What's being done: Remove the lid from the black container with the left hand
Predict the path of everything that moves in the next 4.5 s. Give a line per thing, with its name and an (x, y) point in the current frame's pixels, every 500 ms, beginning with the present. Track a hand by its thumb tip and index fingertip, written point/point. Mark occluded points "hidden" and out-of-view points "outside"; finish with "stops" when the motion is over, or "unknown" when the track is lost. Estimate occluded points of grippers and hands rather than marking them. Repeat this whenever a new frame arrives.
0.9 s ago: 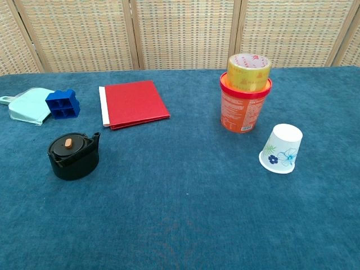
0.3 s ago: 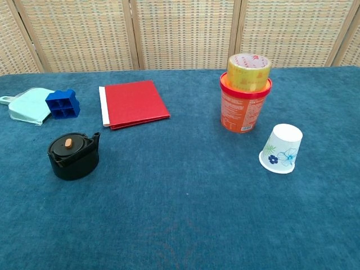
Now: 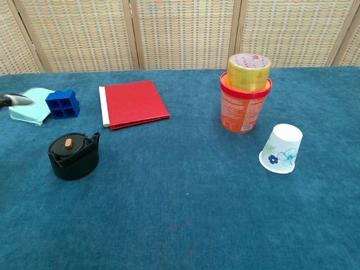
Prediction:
black teapot: (74, 157) (78, 155) (92, 151) stops
black lid with orange knob: (69, 145) (73, 144) (86, 142) (88, 142) (88, 142) (88, 142) (88, 142) (88, 142) (87, 138) (65, 131)
left hand: (0, 160)/(33, 102) (73, 165)/(103, 103) (111, 148)/(139, 88) (104, 141)/(129, 87) (75, 136)/(92, 112) (79, 137)/(92, 123) (83, 139)/(92, 132) (84, 142)/(91, 136) (85, 137)/(90, 132) (63, 129)/(67, 125)

